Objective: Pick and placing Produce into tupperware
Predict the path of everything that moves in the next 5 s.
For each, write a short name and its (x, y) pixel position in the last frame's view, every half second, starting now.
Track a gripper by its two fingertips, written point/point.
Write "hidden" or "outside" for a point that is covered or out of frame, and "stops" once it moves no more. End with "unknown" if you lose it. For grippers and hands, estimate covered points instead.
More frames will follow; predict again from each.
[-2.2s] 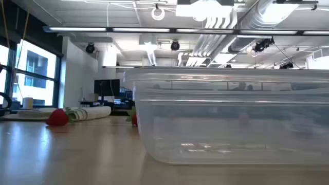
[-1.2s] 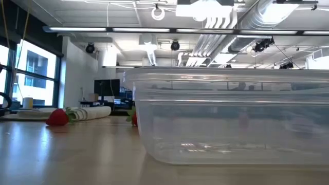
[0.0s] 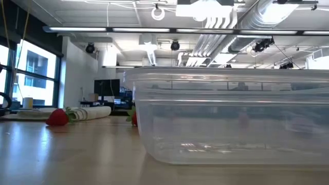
robot's left gripper: outside outside outside (98, 21)/(98, 21) (102, 26)/(102, 26) (100, 22)/(100, 22) (96, 14)/(96, 14) stops
robot's right gripper: outside outside outside (252, 8)/(252, 8) (235, 41)/(235, 41) (222, 60)/(224, 61) (211, 89)/(215, 89) (212, 97)/(216, 97) (211, 104)/(215, 104) (215, 108)/(219, 108) (212, 108)/(219, 108)

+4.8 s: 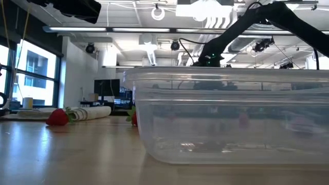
dark cherry: (212, 116) (212, 116) (212, 116) (212, 116) (212, 116) (212, 116) (212, 116) (210, 102) (201, 70) hidden hidden
robot's right gripper: (214, 108)/(221, 108) (212, 108)/(219, 108) (212, 112)/(219, 112) (213, 115)/(221, 115) (212, 116)/(219, 116) (212, 116)/(218, 116) (213, 116)/(217, 116) (208, 104)/(212, 104) (195, 55)/(198, 57) outside outside

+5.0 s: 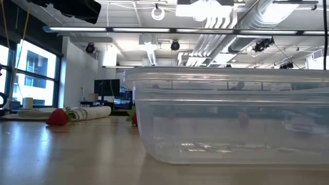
dark cherry: hidden (179, 65) (185, 106) (194, 131) (189, 129) (186, 129) stops
clear plastic container: (234, 114) (234, 114) (234, 114) (234, 114) (228, 114) stops
robot's right gripper: outside (178, 66)/(176, 72) (177, 117)/(177, 118) (189, 146)/(188, 143) (183, 146)/(181, 142) (179, 140)/(177, 137) (162, 103)/(163, 105) (184, 14)/(184, 19) (219, 27)/(224, 29) (244, 87)/(251, 87) (244, 108)/(253, 110)

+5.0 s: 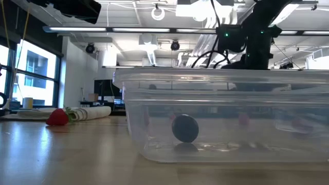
red cherry: (244, 119) (244, 119) (244, 119) (244, 119) (246, 119) (247, 119) (212, 66) hidden (233, 22) (238, 105) (214, 107)
robot's right gripper: (244, 108)/(253, 110) (238, 113)/(250, 115) (238, 122)/(251, 123) (236, 122)/(247, 123) (238, 122)/(247, 123) (239, 121)/(248, 122) (205, 68)/(212, 71) outside outside/(220, 1) (238, 123)/(226, 122) (215, 123)/(208, 122)

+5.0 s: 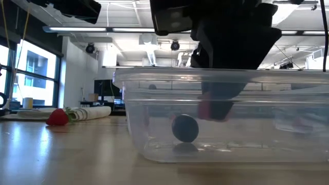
dark cherry: (185, 128) (177, 128) (150, 129) (142, 129) (142, 129) (142, 129) (142, 129) (142, 129) (141, 130) stops
red cherry: (214, 107) (215, 128) (213, 129) (208, 120) (191, 115) (185, 113) (182, 117) (180, 128) stops
clear plastic container: (226, 114) (221, 114) (218, 114) stops
robot's left gripper: (97, 15)/(97, 15) (97, 15)/(97, 15) (97, 15)/(97, 15) (97, 15)/(96, 15) (97, 15)/(96, 15) (97, 15)/(97, 15) (97, 15)/(96, 15) (97, 15)/(97, 15) (97, 15)/(96, 15) (97, 15)/(97, 15) (101, 23)/(101, 23)
robot's right gripper: (215, 123)/(208, 122) (217, 149)/(209, 143) (213, 148)/(206, 143) (205, 135)/(199, 131) (182, 127)/(181, 126) (183, 126)/(181, 127) (180, 125)/(179, 127) (176, 124)/(176, 126) (164, 36)/(166, 54) (192, 9)/(195, 17) (254, 61)/(261, 66)

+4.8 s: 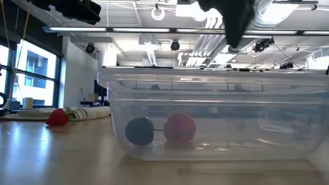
dark red fruit: (301, 124) (301, 124) (301, 124) (301, 124) (301, 124) (301, 124) (301, 124) (301, 124) (301, 124) (301, 124) (245, 70)
robot's right gripper: (231, 45)/(235, 47) (283, 87)/(293, 91) (290, 104)/(301, 108) (301, 124)/(314, 127) (299, 138)/(311, 138) (296, 136)/(306, 135) (291, 135)/(299, 134) (290, 135)/(298, 134) (290, 135)/(299, 135) (293, 135)/(299, 135) (244, 85)/(249, 88)

